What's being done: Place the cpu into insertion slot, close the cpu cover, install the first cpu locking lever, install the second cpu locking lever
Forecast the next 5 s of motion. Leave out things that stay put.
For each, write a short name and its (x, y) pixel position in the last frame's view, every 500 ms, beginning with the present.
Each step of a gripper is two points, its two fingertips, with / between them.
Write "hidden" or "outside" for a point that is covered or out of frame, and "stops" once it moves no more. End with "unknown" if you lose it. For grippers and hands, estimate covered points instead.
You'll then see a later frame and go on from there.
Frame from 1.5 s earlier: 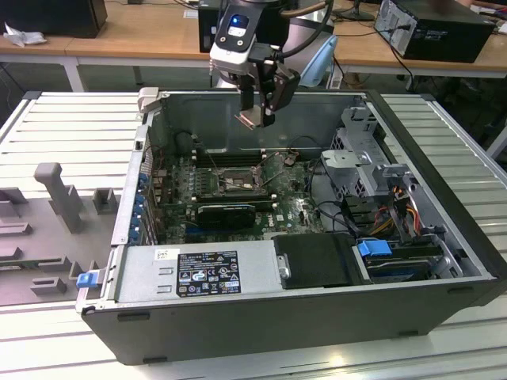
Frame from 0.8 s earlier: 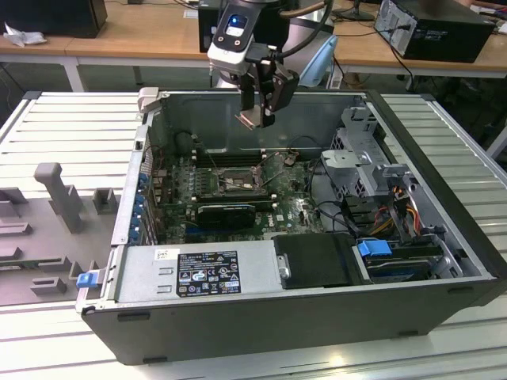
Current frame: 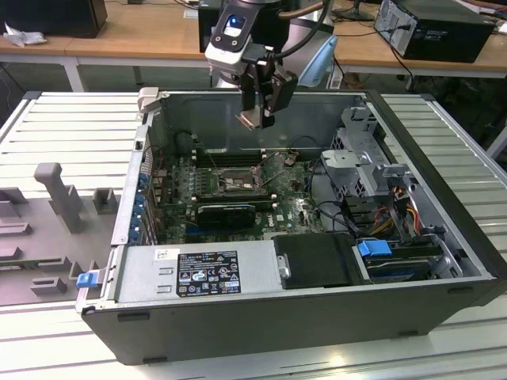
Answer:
silver CPU chip: (253, 118) (254, 120) (254, 121) (254, 123) (254, 124) (254, 126) (254, 127) (254, 128) (253, 129) stops
gripper: (266, 137)/(250, 121) (266, 138)/(250, 123) (265, 140)/(250, 125) (265, 144)/(250, 128) (265, 144)/(250, 129) (265, 145)/(250, 129) (265, 146)/(250, 130) (264, 147)/(250, 131) stops

